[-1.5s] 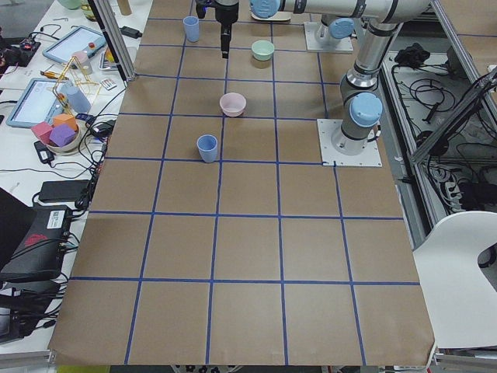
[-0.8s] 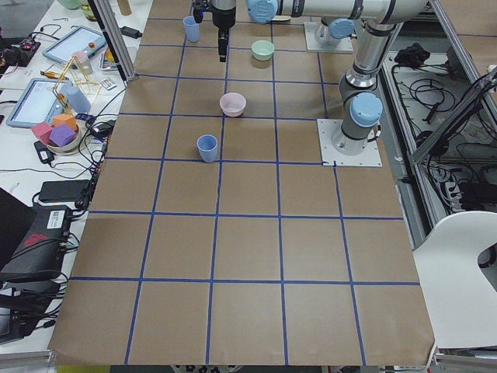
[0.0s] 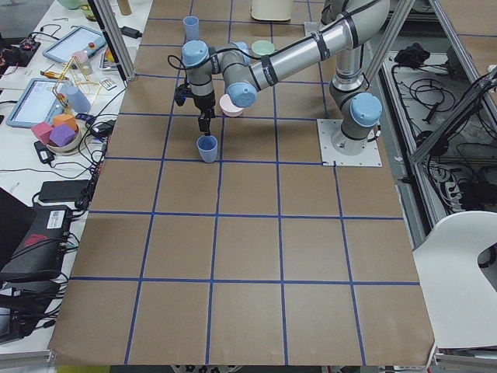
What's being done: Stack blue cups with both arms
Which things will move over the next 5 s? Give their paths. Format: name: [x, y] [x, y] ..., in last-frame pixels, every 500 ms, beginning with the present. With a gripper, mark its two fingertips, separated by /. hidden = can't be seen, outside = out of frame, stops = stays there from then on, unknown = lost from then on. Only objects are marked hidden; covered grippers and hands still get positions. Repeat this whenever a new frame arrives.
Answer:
blue cup: [207, 148] [206, 149] [205, 150] [202, 144] [194, 117] [187, 89] [184, 71] [188, 67] stops
robot's left gripper: [208, 134]/[213, 118] [209, 145]/[213, 129] [210, 144]/[212, 137] [204, 137]/[204, 137] [186, 108]/[186, 108] [180, 77]/[179, 77] [184, 59]/[184, 59] [188, 59]/[188, 59] [190, 60]/[190, 60] [190, 59]/[190, 59] [189, 59]/[187, 50]
robot's right gripper: outside outside [188, 4]/outside [185, 16]/[185, 6] [189, 23]/[190, 14] [194, 29]/[194, 22] [196, 26]/[196, 25] [195, 20]/[195, 20] [199, 5]/[199, 4] stops

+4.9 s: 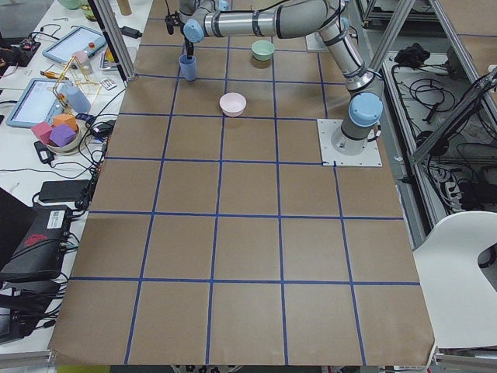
blue cup: hidden hidden hidden [189, 25] [189, 36] [188, 45] [187, 47] [186, 48] [186, 51] [186, 58] [186, 58]
robot's left gripper: [190, 60]/[189, 53] [188, 48]/[186, 33] [205, 36]/[203, 21] [236, 45]/[235, 30] [243, 56]/[242, 41] [230, 55]/[232, 40] stops
robot's right gripper: [198, 4]/[198, 3] outside [198, 10]/[198, 10] [193, 27]/[193, 26] [192, 41]/[192, 40] [192, 44]/[192, 43] [191, 44]/[192, 44] [190, 45]/[190, 44] [189, 46]/[190, 45] [184, 47]/[189, 39] [186, 28]/[191, 18]

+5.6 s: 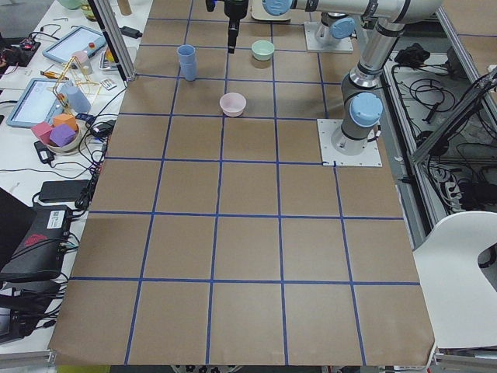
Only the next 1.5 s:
robot's right gripper: [213, 5]/outside [226, 3]/outside [230, 2]/outside outside

